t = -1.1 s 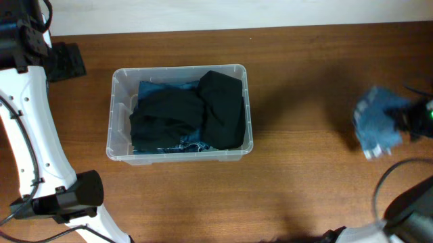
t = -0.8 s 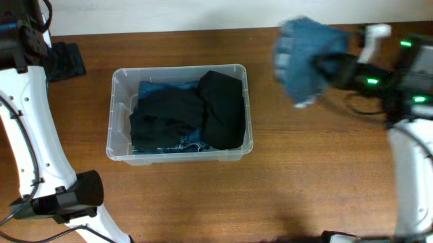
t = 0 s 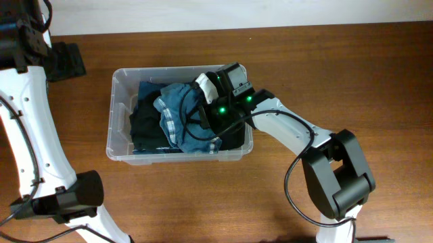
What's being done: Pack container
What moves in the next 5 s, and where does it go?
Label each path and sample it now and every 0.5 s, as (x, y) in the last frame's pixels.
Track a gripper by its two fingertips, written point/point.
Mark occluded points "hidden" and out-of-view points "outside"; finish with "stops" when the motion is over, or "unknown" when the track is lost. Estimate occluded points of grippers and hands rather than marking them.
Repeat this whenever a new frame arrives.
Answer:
left gripper: (16, 50)/(74, 45) (16, 50)/(74, 45) (16, 50)/(74, 45) (16, 50)/(74, 45) (16, 50)/(74, 45) (16, 50)/(74, 45) (16, 50)/(74, 45) (16, 50)/(74, 45) (16, 50)/(74, 45) (28, 88)/(83, 80) (56, 128)/(105, 120)
right gripper: (187, 121)/(187, 114) (193, 105)/(187, 87) (218, 98)/(211, 74) (257, 99)/(271, 76) (312, 92)/(363, 73) (315, 131)/(364, 120) (305, 156)/(348, 149) (300, 160)/(340, 154) stops

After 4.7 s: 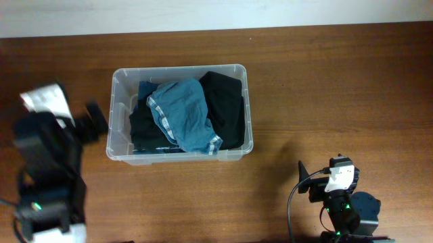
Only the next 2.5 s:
left gripper: (39, 111)/(92, 102) (72, 143)/(117, 135) (97, 168)/(137, 161) stops

